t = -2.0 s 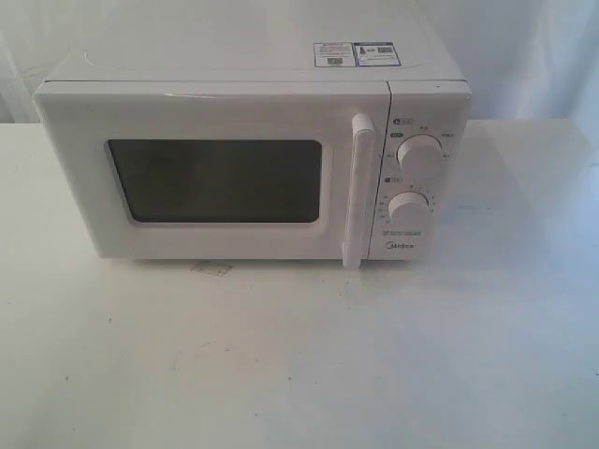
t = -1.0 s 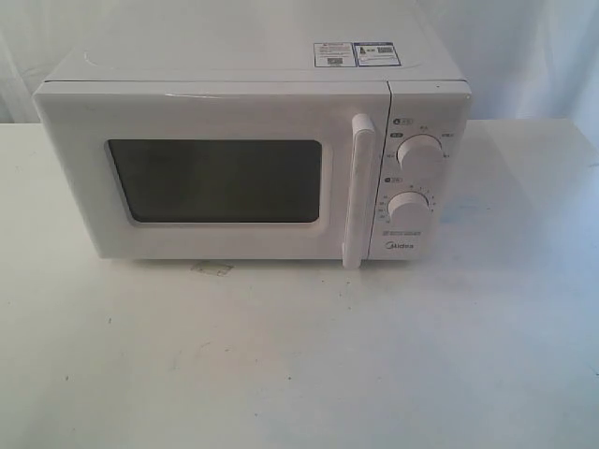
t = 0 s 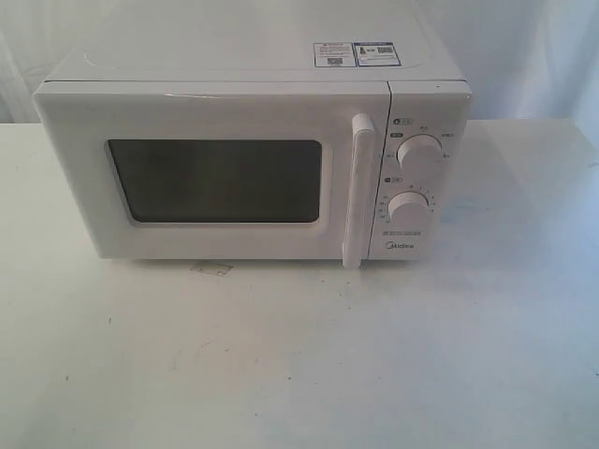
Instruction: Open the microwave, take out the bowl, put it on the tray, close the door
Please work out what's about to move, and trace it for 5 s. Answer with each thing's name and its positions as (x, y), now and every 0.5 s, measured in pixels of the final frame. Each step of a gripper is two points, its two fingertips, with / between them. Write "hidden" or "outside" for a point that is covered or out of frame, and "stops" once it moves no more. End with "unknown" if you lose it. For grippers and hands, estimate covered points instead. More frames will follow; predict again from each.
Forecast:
robot's right gripper: outside outside outside outside outside (542, 167)/(542, 167) (369, 303)/(369, 303) (364, 273)/(364, 273) (388, 212)/(390, 210) (430, 185)/(430, 184) (407, 178)/(407, 178)

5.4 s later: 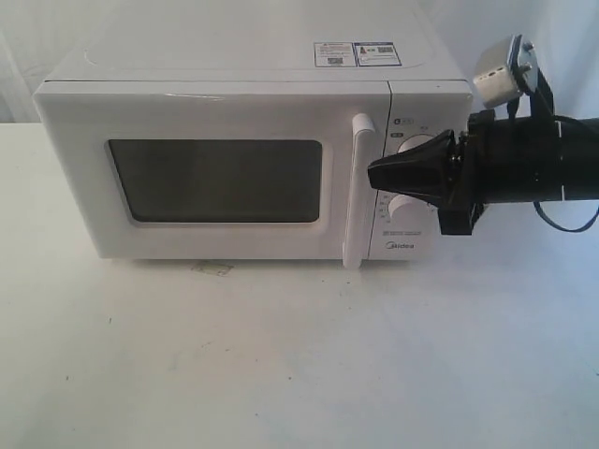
white microwave door: (219, 172) (219, 172) (219, 172) (219, 175) (216, 188) (214, 200) (211, 209) (204, 220) (192, 235) (158, 261) (83, 279)
robot's right gripper: (371, 176)/(372, 176) (365, 164)/(396, 136) (331, 183)/(361, 155) (325, 183)/(351, 159) (320, 221)/(323, 211) (326, 226)/(330, 217) (355, 281)/(367, 250) (399, 206)/(403, 202) (349, 188)/(349, 188) (253, 266)/(253, 266) (132, 388)/(132, 388)

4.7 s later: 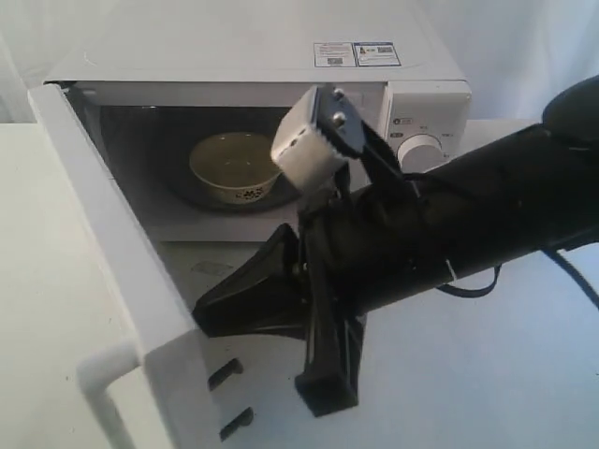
white microwave door: (131, 279) (54, 280) stops
robot's right gripper: (204, 319)/(204, 319) outside (190, 289)/(190, 289) (152, 211)/(153, 211) (262, 240)/(262, 240) (225, 248)/(222, 213) (220, 228)/(223, 176) (229, 212)/(234, 164) (238, 220)/(246, 176) (240, 202)/(242, 192) (223, 204)/(224, 200)

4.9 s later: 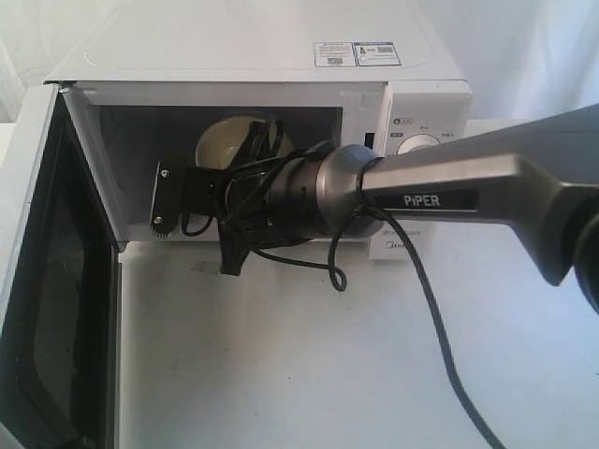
cream ceramic bowl: (244, 155) (292, 208) (354, 269) hidden hidden hidden (461, 362) stops
robot's right gripper: (233, 200)/(234, 197) (245, 226)/(247, 223) (320, 290)/(322, 286) (399, 359)/(402, 355) (430, 395)/(433, 391) (410, 394)/(430, 371) (341, 257)/(341, 257) (359, 245)/(359, 245) (334, 226)/(334, 226) (330, 213)/(330, 213) (357, 198)/(357, 198)

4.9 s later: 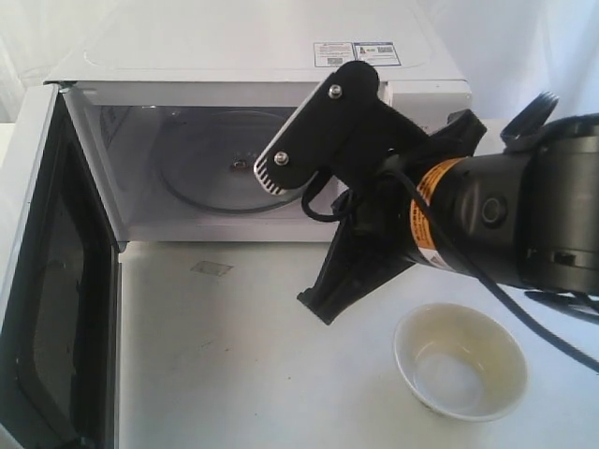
white microwave door: (52, 281) (52, 281) (52, 281) (52, 281) (219, 172) stops
robot's left gripper: outside outside outside outside (45, 108)/(45, 108) outside outside stops
robot's right gripper: (341, 208)/(341, 208) (494, 83)/(494, 83) (545, 115)/(545, 115) (537, 123)/(537, 122) (490, 116)/(490, 115) (287, 147)/(287, 147) (312, 141)/(312, 140) (314, 132)/(314, 131) (313, 140)/(313, 140) (350, 52)/(350, 52) (524, 16)/(524, 16)

